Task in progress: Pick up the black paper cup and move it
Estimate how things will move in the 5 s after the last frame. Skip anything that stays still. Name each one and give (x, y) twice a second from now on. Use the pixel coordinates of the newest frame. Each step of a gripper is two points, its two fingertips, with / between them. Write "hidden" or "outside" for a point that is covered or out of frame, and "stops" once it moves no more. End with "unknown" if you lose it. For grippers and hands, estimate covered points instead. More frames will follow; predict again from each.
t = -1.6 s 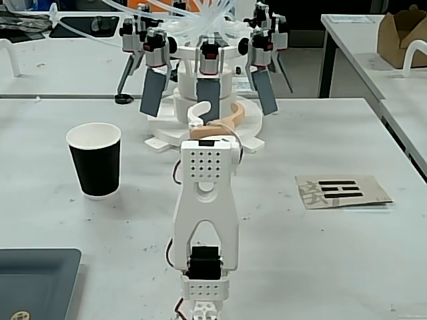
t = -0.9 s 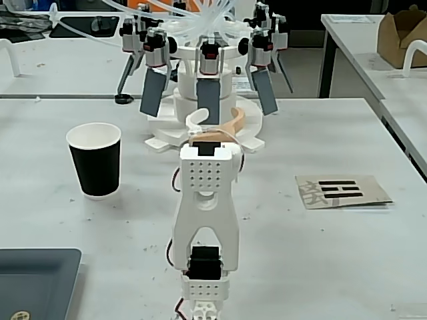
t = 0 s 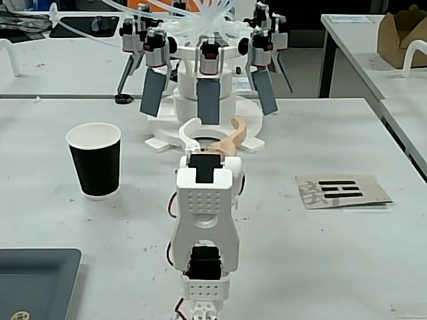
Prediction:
white and tan gripper: (198, 121)/(234, 120) (172, 142)/(224, 137) (140, 160)/(211, 147) (101, 174)/(195, 147) (79, 163)/(171, 133) (66, 155)/(155, 125) (51, 153)/(137, 123) (49, 155)/(133, 127) (40, 153)/(123, 127) (35, 158)/(118, 133) (41, 156)/(116, 137)

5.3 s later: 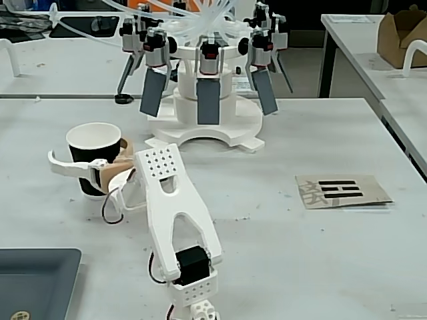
black paper cup: (95, 160) (96, 160) (101, 158) (105, 154) (110, 151) (116, 149) (127, 150) (145, 152) (165, 153) (185, 155) (196, 157)
white and tan gripper: (51, 153)/(116, 140) (67, 146)/(116, 140) (79, 144)/(117, 140) (85, 139)/(118, 136) (90, 136)/(123, 134) (96, 133)/(129, 131) (108, 134)/(142, 132) (127, 136)/(161, 134) (147, 136)/(183, 135) (169, 138)/(206, 137) (181, 140)/(218, 139)

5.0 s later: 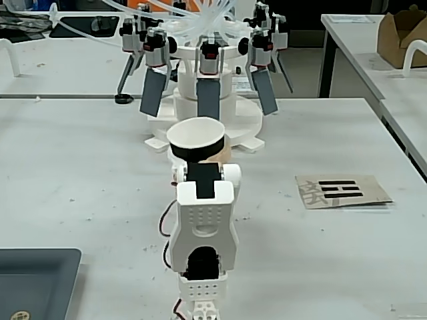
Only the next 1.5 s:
black paper cup: (196, 157) (202, 133) (205, 129) (208, 124)
white and tan gripper: (181, 140)/(218, 139) (189, 117)/(222, 117) (192, 113)/(225, 113) (195, 109)/(227, 109)

